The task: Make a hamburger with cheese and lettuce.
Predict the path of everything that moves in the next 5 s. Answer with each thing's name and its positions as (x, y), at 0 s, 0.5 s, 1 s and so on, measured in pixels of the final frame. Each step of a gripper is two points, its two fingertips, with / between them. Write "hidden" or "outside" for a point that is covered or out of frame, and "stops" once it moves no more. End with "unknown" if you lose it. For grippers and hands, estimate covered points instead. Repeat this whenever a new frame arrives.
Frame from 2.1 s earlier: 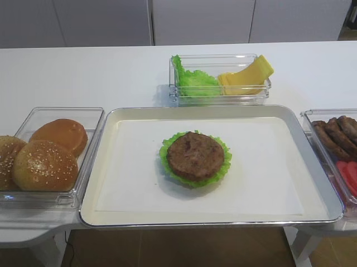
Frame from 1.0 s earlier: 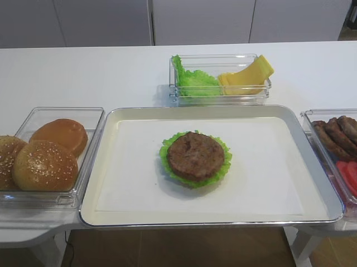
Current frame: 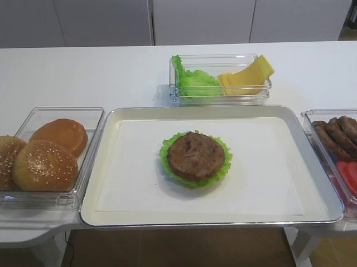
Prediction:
yellow cheese slice: (252, 75) (252, 75) (252, 75) (252, 75) (252, 75) (252, 74) (254, 71) (255, 67) (258, 63) (268, 46) (277, 38)
robot's right gripper: outside outside (316, 45)/(345, 54) (258, 59)/(276, 65) (265, 64)/(281, 69) (259, 73)/(272, 77) (264, 73)/(266, 74) (262, 72)/(262, 72) (266, 54)/(266, 54) (277, 22)/(278, 22) (293, 9)/(294, 10)

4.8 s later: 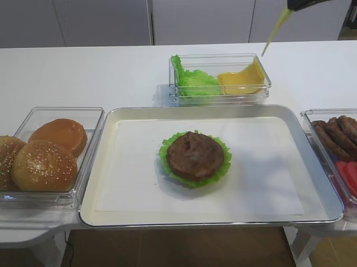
yellow cheese slice: (277, 29) (273, 57) (218, 98) (170, 134) (162, 148) (182, 146) (192, 148) (193, 155) (191, 156) (193, 155) (195, 156)
robot's right gripper: (289, 6)/(290, 6) (288, 38)/(288, 38) (223, 81)/(224, 81) (170, 116)/(171, 116) (173, 130)/(174, 130) (203, 138)/(203, 138) (218, 140)/(219, 140) (219, 151)/(219, 151) (218, 153)/(218, 153) (223, 152)/(224, 151) (212, 155)/(235, 149)

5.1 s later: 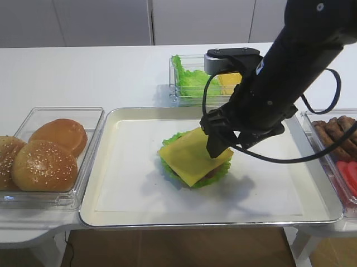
robot's right gripper: (210, 155)/(237, 148) (246, 150)/(271, 140) (304, 130)/(334, 124) outside outside outside outside outside outside outside outside

